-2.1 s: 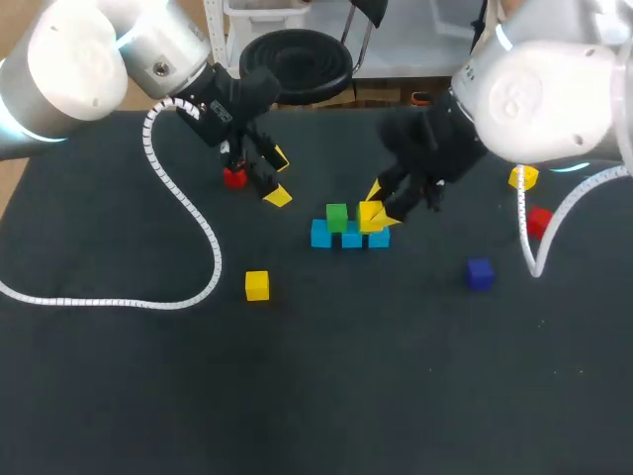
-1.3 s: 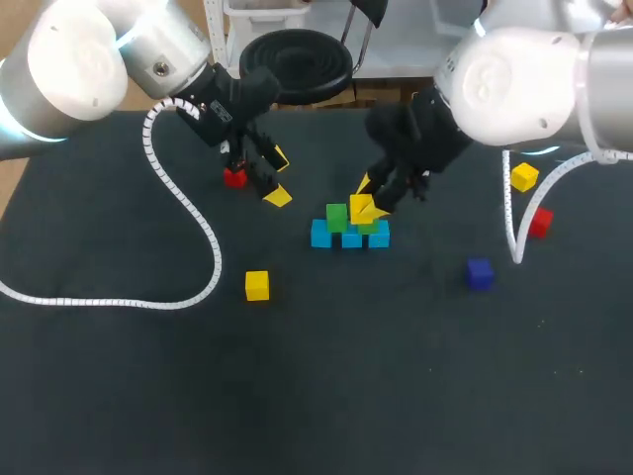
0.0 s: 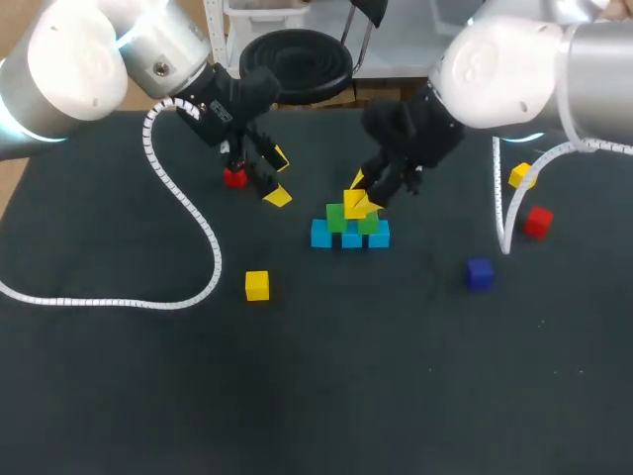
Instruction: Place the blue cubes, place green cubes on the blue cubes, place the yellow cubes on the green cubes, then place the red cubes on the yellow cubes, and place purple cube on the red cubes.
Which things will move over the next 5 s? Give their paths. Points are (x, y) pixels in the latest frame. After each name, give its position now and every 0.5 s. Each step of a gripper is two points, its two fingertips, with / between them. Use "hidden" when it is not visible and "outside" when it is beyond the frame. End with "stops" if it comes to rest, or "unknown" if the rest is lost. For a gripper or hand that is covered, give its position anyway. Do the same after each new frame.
robot's right gripper: (359, 209)/(356, 194) (358, 208)/(354, 194) (358, 207)/(355, 193) (357, 206)/(353, 192) (357, 207)/(353, 192) (361, 217)/(352, 178) (389, 213)/(379, 171) (447, 221)/(437, 176) (455, 226)/(447, 179) (510, 217)/(507, 170) (594, 228)/(581, 174)

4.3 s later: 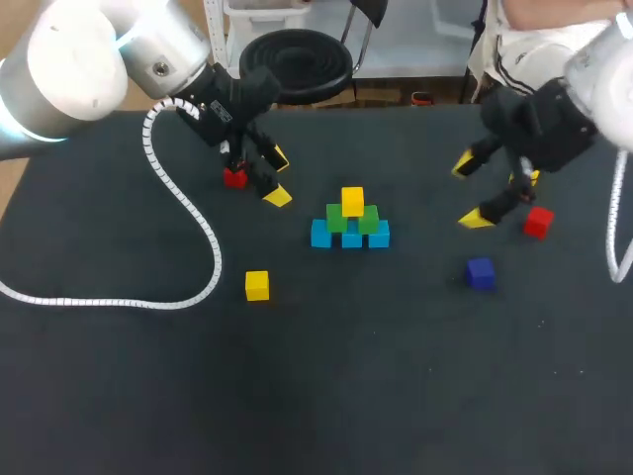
robot's right gripper: (468, 221)/(463, 174) (570, 227)/(561, 174) (589, 219)/(575, 169) (588, 217)/(573, 168) (613, 201)/(592, 150) (596, 179)/(568, 131) (555, 178)/(524, 137) (543, 187)/(513, 148) (535, 190)/(508, 151) (532, 190)/(516, 167) (521, 174)/(511, 161)

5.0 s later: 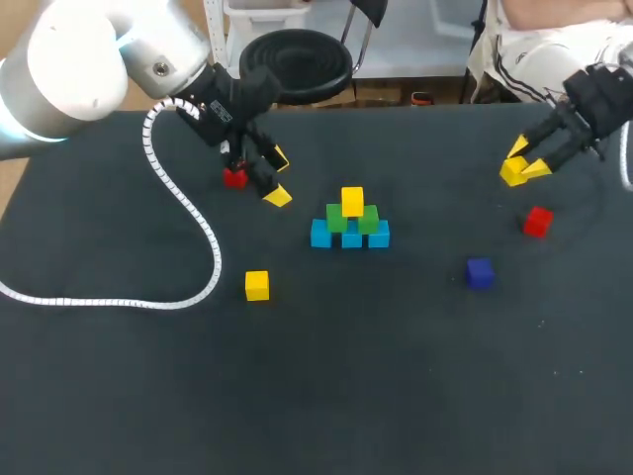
yellow cube: (514, 171) (474, 185) (468, 188) (463, 192) (457, 195) stops
robot's right gripper: (521, 174)/(511, 161) (478, 186)/(469, 175) (468, 190)/(461, 179) (482, 192)/(465, 167) (537, 190)/(505, 153) (499, 200)/(465, 165) (488, 203)/(457, 171) (486, 203)/(456, 171) (483, 201)/(454, 169) (478, 210)/(450, 177) (464, 207)/(447, 186)

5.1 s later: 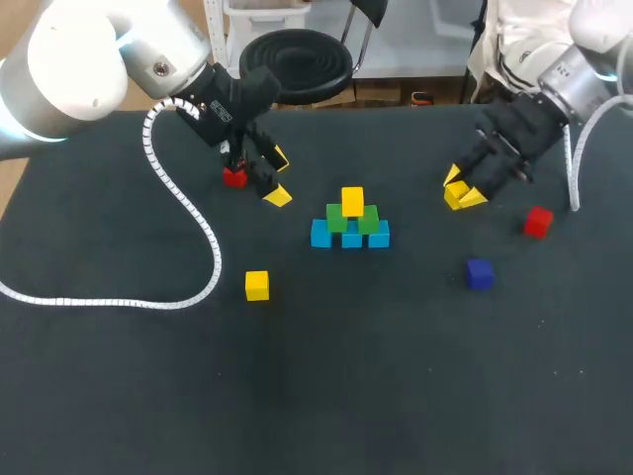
yellow cube: (457, 195) (439, 195) (425, 197) (422, 198) (422, 198) (422, 196) (423, 187) (425, 178) (419, 183) (407, 190) (398, 196)
robot's right gripper: (460, 204)/(447, 188) (445, 192)/(436, 180) (418, 203)/(412, 193) (430, 218)/(414, 189) (432, 212)/(419, 182) (426, 202)/(420, 186) (429, 188)/(423, 175) (430, 182)/(424, 169) (427, 186)/(421, 173) (412, 191)/(408, 178) (401, 203)/(398, 189)

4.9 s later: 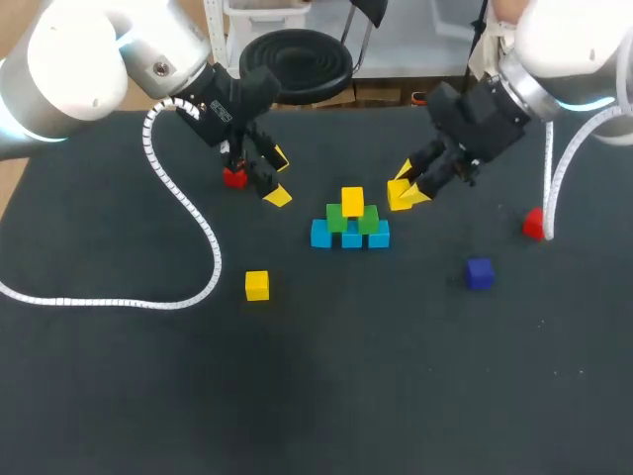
yellow cube: (400, 195) (393, 201) (386, 207) (383, 209) (381, 208) (379, 207) (376, 205) stops
robot's right gripper: (404, 199)/(400, 186) (400, 214)/(399, 198) (391, 215)/(390, 198) (385, 216)/(383, 200) (383, 215)/(382, 200) (383, 212)/(381, 197) (379, 209)/(377, 195) stops

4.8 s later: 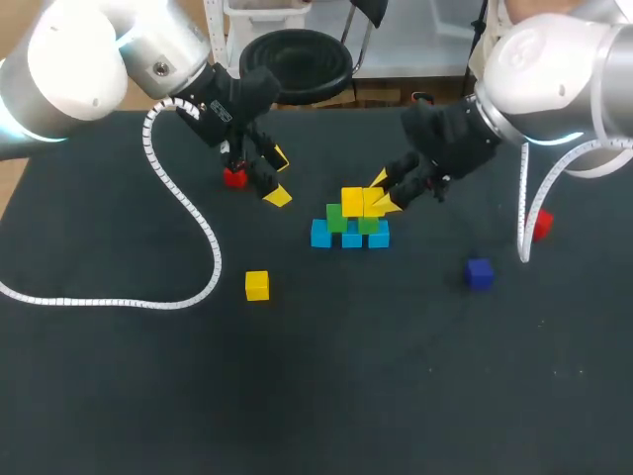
robot's left gripper: (283, 168)/(284, 200) (283, 168)/(284, 200) (283, 168)/(284, 200) (283, 168)/(284, 200) (283, 168)/(284, 200) (283, 168)/(284, 200) (250, 191)/(243, 222) (226, 237)/(224, 271) (215, 256)/(218, 291) (241, 255)/(240, 294) (243, 246)/(243, 280)
robot's right gripper: (377, 207)/(375, 193) (376, 207)/(374, 192) (379, 220)/(373, 179) (392, 220)/(384, 177) (419, 218)/(411, 173) (431, 223)/(423, 176) stops

